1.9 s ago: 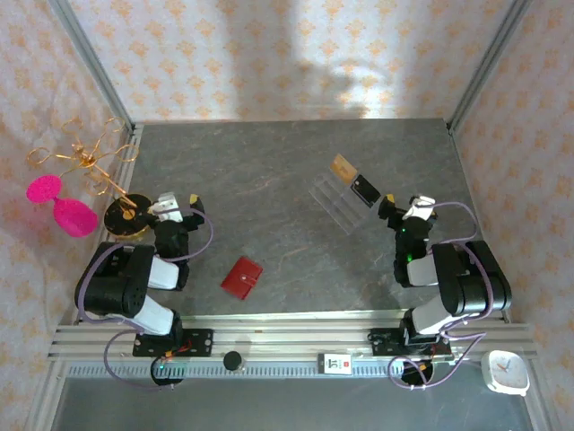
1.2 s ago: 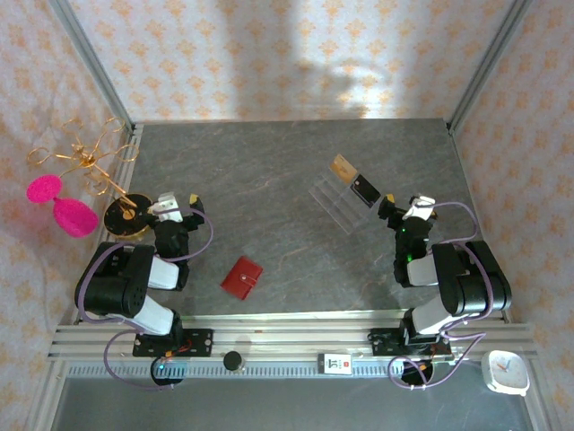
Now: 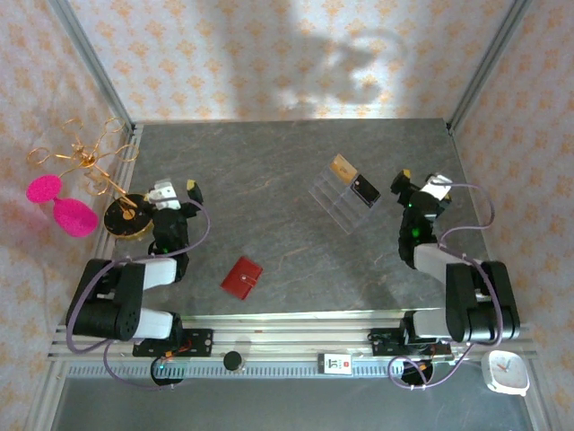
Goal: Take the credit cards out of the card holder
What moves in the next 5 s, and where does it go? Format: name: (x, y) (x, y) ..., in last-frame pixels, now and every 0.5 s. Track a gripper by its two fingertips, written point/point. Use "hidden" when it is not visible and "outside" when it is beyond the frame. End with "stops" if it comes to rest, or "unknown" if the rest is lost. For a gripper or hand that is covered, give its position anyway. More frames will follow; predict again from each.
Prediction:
clear acrylic card stand: (344, 195) (344, 195) (344, 195) (344, 195) (344, 194) (339, 193) (313, 199) (295, 203) (288, 204) stops
gold card: (343, 168) (343, 168) (343, 168) (343, 168) (343, 168) (336, 168) (302, 177) (280, 183) (272, 185) stops
black card: (365, 190) (365, 190) (365, 190) (365, 190) (365, 190) (360, 187) (333, 187) (314, 187) (306, 187) stops
robot's left gripper: (155, 191)/(187, 182) (140, 188)/(158, 169) (170, 177)/(173, 165) (191, 164)/(195, 160) (211, 169)/(218, 165) (217, 171)/(224, 168) (215, 175)/(223, 172) (213, 193)/(222, 189) (212, 203)/(223, 197) (226, 245)/(238, 239) (230, 266)/(242, 260)
robot's right gripper: (409, 174)/(438, 189) (426, 184)/(441, 210) (390, 201)/(404, 215) (372, 211)/(387, 222) (365, 205)/(379, 214) (364, 203)/(373, 208) (341, 203)/(349, 204) (321, 203)/(328, 203) (311, 203)/(329, 201) (311, 223)/(324, 222) (268, 280)/(275, 277)

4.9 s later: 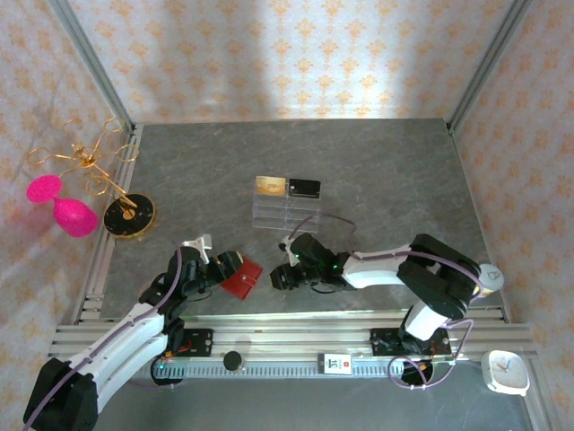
red card holder: (241, 277) (251, 283) (254, 283) (256, 283) (265, 261) (274, 238) (270, 237) (272, 238) (278, 249) (290, 265) (289, 265)
robot's left gripper: (228, 263)/(240, 257) (239, 277)/(248, 273) (239, 285)/(249, 280) (245, 285)/(250, 282) (252, 265)/(253, 265) (269, 238)/(269, 238) (265, 237)/(265, 237) (265, 238)/(265, 238) (270, 247)/(270, 247) (272, 263)/(279, 260) (242, 244)/(254, 240)
robot's right gripper: (272, 279)/(280, 276) (258, 274)/(264, 272) (261, 274)/(268, 272) (261, 274)/(267, 272) (264, 248)/(277, 245) (275, 238)/(293, 234) (276, 233)/(285, 231) (281, 232)/(281, 232) (309, 239)/(309, 239) (310, 255)/(310, 255) (280, 244)/(280, 244)

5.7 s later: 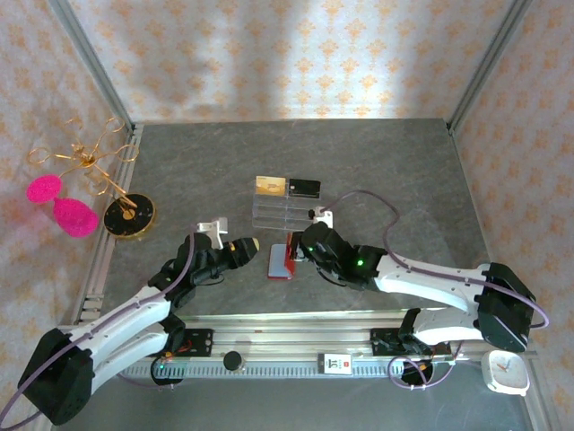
red card holder: (283, 259) (295, 260) stops
robot's left gripper: (245, 245)/(257, 242) (255, 249)/(265, 247) (272, 247)/(279, 246) (274, 247)/(282, 246) (268, 248)/(278, 246) (271, 252)/(279, 251) (276, 255)/(283, 254) (279, 256)/(288, 256) (273, 256)/(283, 256) (279, 258)/(289, 258) (291, 255)/(300, 256)
robot's right gripper: (295, 236)/(295, 236) (337, 253)/(337, 253) (333, 249)/(349, 252) (309, 236)/(322, 235) (310, 259)/(312, 259) (309, 258)/(311, 258) (309, 258)/(311, 258) (307, 258)/(310, 257) (307, 258)/(310, 257) (305, 257)/(308, 257) (308, 254)/(320, 253)

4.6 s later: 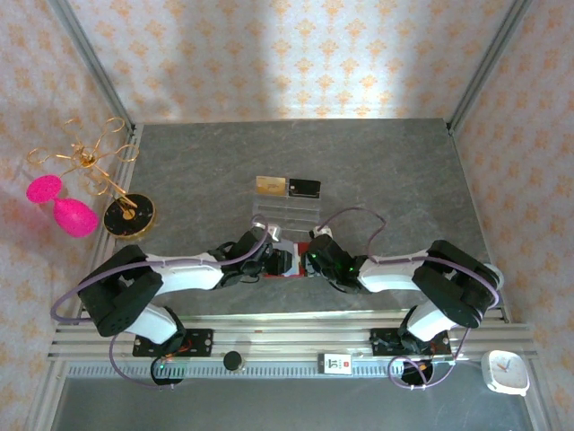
robot's left gripper: (281, 258)/(291, 259) (294, 254)/(303, 255) (284, 242)/(295, 241) (246, 228)/(262, 226) (242, 236)/(258, 234) (247, 240)/(261, 238) (253, 245)/(266, 244) (251, 244)/(265, 242) (252, 244)/(265, 243) (261, 249)/(267, 248) (271, 259)/(271, 259)
robot's right gripper: (304, 257)/(307, 257) (309, 253)/(323, 253) (312, 254)/(329, 253) (277, 251)/(303, 247) (277, 257)/(300, 252) (281, 255)/(292, 253) (275, 258)/(298, 253) (273, 260)/(298, 254) (274, 258)/(290, 254) (279, 257)/(285, 256) (282, 259)/(289, 259)

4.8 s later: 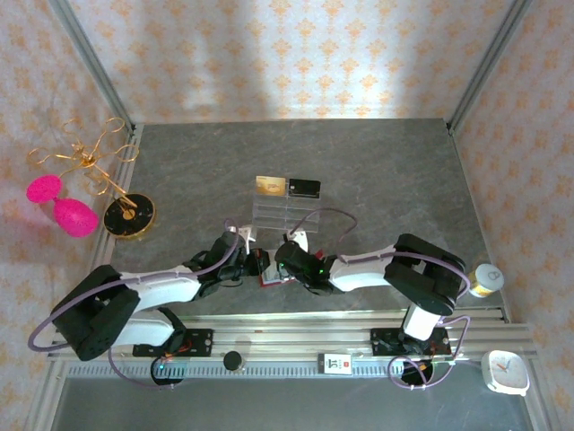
pale beige credit card: (274, 267) (277, 266) (278, 266) (278, 266) (279, 265) (279, 265) (279, 265) (282, 265) (289, 264) (292, 265) (295, 265)
robot's left gripper: (270, 257)/(270, 257) (274, 258)/(274, 258) (278, 261)/(278, 261) (301, 257)/(301, 257) (300, 261)/(302, 261) (273, 261)/(275, 261) (271, 263)/(271, 263) (273, 262)/(273, 262) (273, 260)/(273, 260) (277, 256)/(279, 256) (282, 263)/(282, 263)
robot's right gripper: (282, 259)/(286, 258) (296, 259)/(309, 259) (314, 246)/(327, 247) (304, 241)/(315, 241) (313, 242)/(322, 243) (289, 258)/(295, 258) (289, 259)/(294, 259) (291, 261)/(292, 262) (302, 260)/(302, 260) (305, 261)/(305, 261) (297, 260)/(307, 262)

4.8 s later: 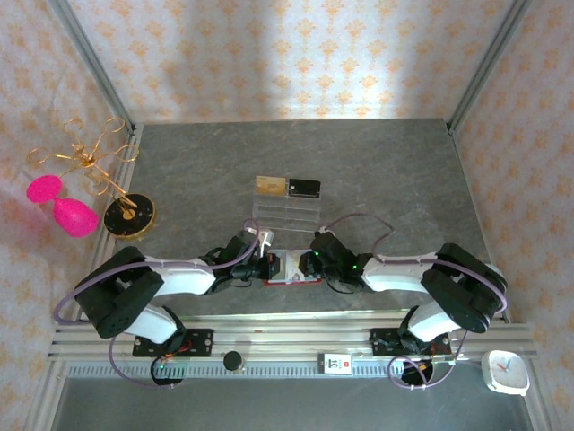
pale beige credit card: (294, 265) (296, 265) (297, 265) (300, 259) (303, 249) (300, 226) (285, 194) (272, 189) (272, 193) (270, 189) (271, 188)
robot's left gripper: (281, 264)/(281, 264) (282, 261)/(282, 261) (290, 263)/(291, 263) (286, 264)/(286, 264) (286, 263)/(287, 263) (279, 241)/(288, 242) (237, 235)/(262, 233) (225, 237)/(252, 233) (218, 233)/(246, 228) stops
robot's right gripper: (302, 262)/(306, 263) (300, 261)/(309, 262) (303, 262)/(311, 263) (300, 264)/(307, 265) (304, 260)/(304, 260) (304, 212)/(304, 212) (288, 187)/(288, 187) (274, 188)/(274, 188) (277, 193)/(277, 193) (273, 188)/(273, 188) (274, 182)/(274, 182)

